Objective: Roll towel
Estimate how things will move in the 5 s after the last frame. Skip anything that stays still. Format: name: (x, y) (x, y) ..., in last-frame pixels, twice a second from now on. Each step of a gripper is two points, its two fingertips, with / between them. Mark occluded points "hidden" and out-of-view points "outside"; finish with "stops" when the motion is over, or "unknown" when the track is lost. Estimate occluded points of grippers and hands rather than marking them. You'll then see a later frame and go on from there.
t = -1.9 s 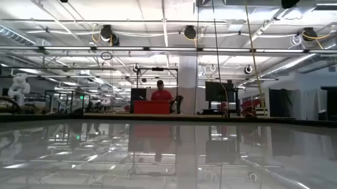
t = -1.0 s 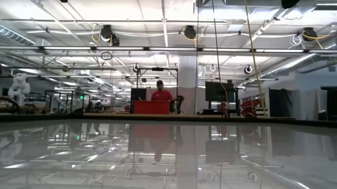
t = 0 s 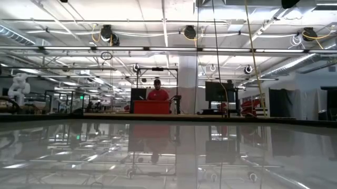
robot's right gripper: outside outside outside outside outside outside outside (100, 22)/(100, 22) (37, 65)/(38, 68) outside outside

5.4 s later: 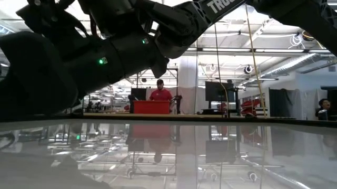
blue towel: hidden hidden hidden hidden hidden hidden hidden (22, 121) (48, 114) (57, 113) (56, 113)
robot's right gripper: outside outside outside outside outside outside outside (79, 129)/(79, 129) (154, 125)/(154, 125) (132, 110)/(126, 108) (123, 120)/(124, 120)

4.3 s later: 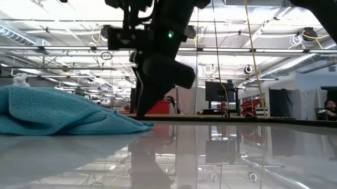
blue towel: (57, 113) (56, 113) (56, 113) (56, 113) (56, 113) (62, 109) (118, 88) (179, 87) (223, 104) (258, 119) (258, 119)
robot's left gripper: outside outside outside outside outside outside outside (112, 17)/(111, 14) (163, 67)/(160, 65) (179, 99)/(172, 95) (185, 114)/(178, 101)
robot's right gripper: (140, 114)/(137, 108) (122, 119)/(121, 118) (131, 117)/(131, 120) (114, 104)/(116, 109) (109, 120)/(112, 124) (114, 115)/(114, 115) outside outside outside outside outside

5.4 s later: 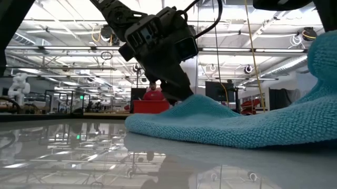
blue towel: (258, 119) (258, 119) (258, 118) (241, 101) (225, 84) (203, 66) (157, 41) (174, 57) (175, 66) (177, 96) (179, 99)
robot's left gripper: (193, 98)/(185, 82) (197, 109)/(193, 99) (202, 112)/(198, 99) (202, 101)/(200, 98) (191, 76)/(191, 76) outside outside (144, 1)/(144, 1) (127, 23)/(127, 23) (77, 84)/(77, 84) (112, 70)/(112, 69)
robot's right gripper: outside (330, 47)/(330, 47) (323, 48)/(323, 48) (318, 48)/(318, 48) (316, 55)/(316, 55) outside outside outside (222, 3)/(222, 3) (276, 53)/(276, 53) (236, 50)/(236, 50)

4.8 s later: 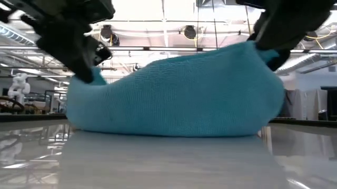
blue towel: (179, 97) (179, 102) (178, 110) (176, 118) (176, 121) (176, 121) (178, 122) (181, 123) (184, 123) (182, 123) (172, 124)
robot's left gripper: (92, 80)/(92, 80) (131, 65)/(131, 65) (148, 84)/(148, 84) (146, 102)/(146, 102) (143, 96)/(145, 99) (150, 107)/(149, 108) (147, 121)/(144, 125) (159, 104)/(155, 112) (176, 78)/(172, 83) (182, 110)/(177, 115) (168, 130)/(159, 133)
robot's right gripper: (254, 48)/(254, 48) (230, 59)/(230, 59) (221, 77)/(221, 77) (226, 106)/(227, 106) (229, 101)/(234, 98) (214, 96)/(216, 96) (219, 129)/(221, 129) (206, 111)/(207, 117) (243, 64)/(237, 68) (250, 96)/(237, 92) (247, 94)/(236, 90)

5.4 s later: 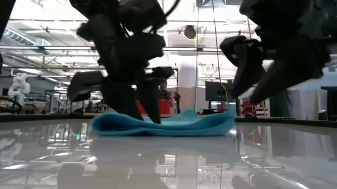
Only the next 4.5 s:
blue towel: (163, 125) (153, 124) (153, 124) (153, 125) (154, 125) (152, 125) (150, 124) (151, 124) (162, 118) (168, 114)
robot's left gripper: (155, 124)/(141, 129) (147, 89)/(132, 96) (115, 99)/(95, 107) (100, 119)/(76, 130) (94, 133)/(69, 146) (87, 128)/(61, 139) (95, 121)/(60, 137) (82, 137)/(76, 140) (99, 119)/(98, 119) (105, 105)/(105, 105)
robot's right gripper: (250, 102)/(233, 98) (233, 103)/(218, 94) (215, 126)/(202, 115) (215, 128)/(204, 119) (212, 126)/(211, 126) (207, 126)/(207, 126) (199, 120)/(199, 120) (201, 122)/(201, 122) (214, 123)/(214, 123) (234, 108)/(234, 108)

